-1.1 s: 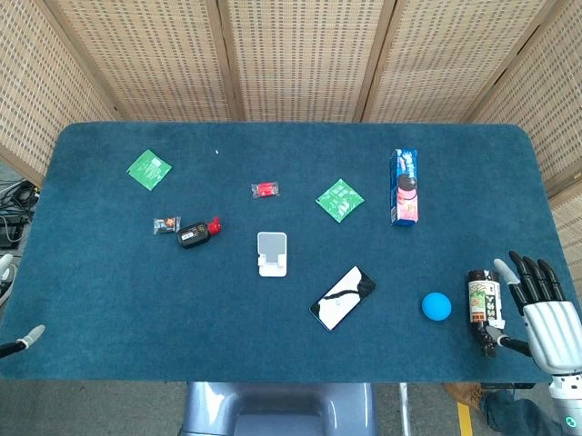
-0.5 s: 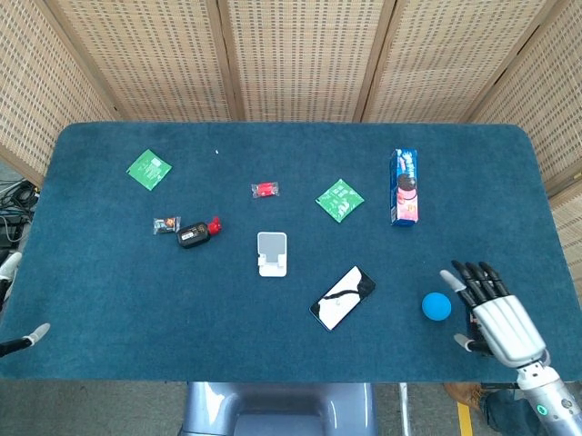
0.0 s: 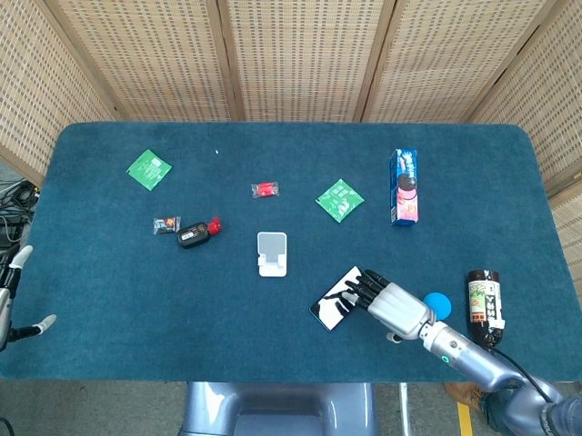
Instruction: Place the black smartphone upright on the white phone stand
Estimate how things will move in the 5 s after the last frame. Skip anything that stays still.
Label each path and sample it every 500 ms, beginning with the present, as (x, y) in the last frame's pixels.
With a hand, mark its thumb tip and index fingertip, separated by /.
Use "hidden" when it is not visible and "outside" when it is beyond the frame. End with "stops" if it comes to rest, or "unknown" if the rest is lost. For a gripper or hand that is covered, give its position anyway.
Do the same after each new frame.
black smartphone: (343, 298) (343, 298) (343, 301) (340, 307) (329, 278) (303, 248) (281, 243) (280, 245) (279, 248) (282, 243) (275, 241)
right robot hand: (389, 336)/(344, 294) (371, 324)/(327, 287) (363, 326)/(322, 294) (353, 324)/(318, 296) (343, 291)/(302, 276) (319, 255)/(276, 248) (301, 240)/(260, 235) (300, 241)/(260, 236) (299, 244)/(261, 237) (301, 240)/(261, 236) (295, 241)/(239, 241)

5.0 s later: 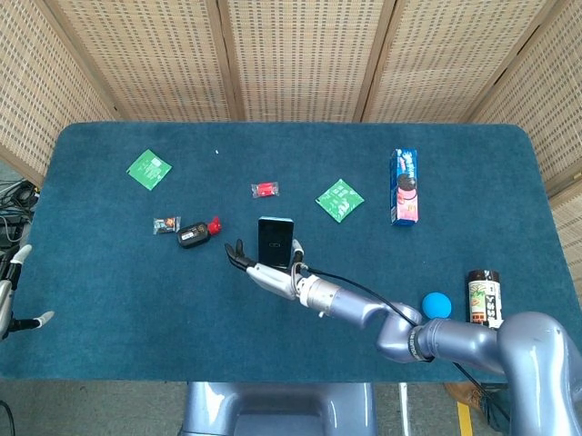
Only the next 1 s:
right robot hand: (295, 241)/(239, 241) (323, 228)/(267, 212) (420, 265)/(387, 213)

